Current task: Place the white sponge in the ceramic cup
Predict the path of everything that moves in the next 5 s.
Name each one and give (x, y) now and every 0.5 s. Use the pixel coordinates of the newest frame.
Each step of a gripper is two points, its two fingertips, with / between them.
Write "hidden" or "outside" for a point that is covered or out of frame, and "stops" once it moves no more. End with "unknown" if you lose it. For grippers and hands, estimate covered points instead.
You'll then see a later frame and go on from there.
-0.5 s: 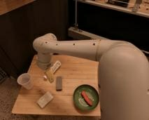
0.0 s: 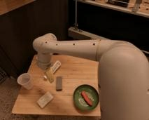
robot gripper: (51, 82)/(39, 65) (52, 83)/(39, 66) (52, 84)/(39, 67) (53, 85)/(40, 67) (53, 86)/(40, 68) (53, 87)/(40, 69) (54, 88)/(41, 70) (54, 89)/(41, 71) (55, 90)/(42, 72) (55, 91)/(42, 72) (55, 91)/(42, 73)

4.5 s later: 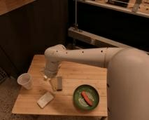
robot gripper: (55, 91)/(42, 72) (55, 91)/(42, 73) (55, 92)/(41, 74) (55, 92)/(41, 75) (54, 93)/(41, 76) (54, 94)/(41, 77) (54, 94)/(40, 77) (54, 95)/(40, 78) (54, 95)/(40, 79) (54, 96)/(40, 80) (54, 96)/(39, 81)

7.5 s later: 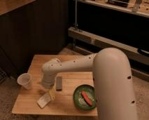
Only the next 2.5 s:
robot gripper: (53, 100)/(40, 84) (53, 100)/(40, 84) (53, 101)/(40, 85) (52, 102)/(41, 88) (52, 104)/(42, 91) (51, 106)/(44, 95)

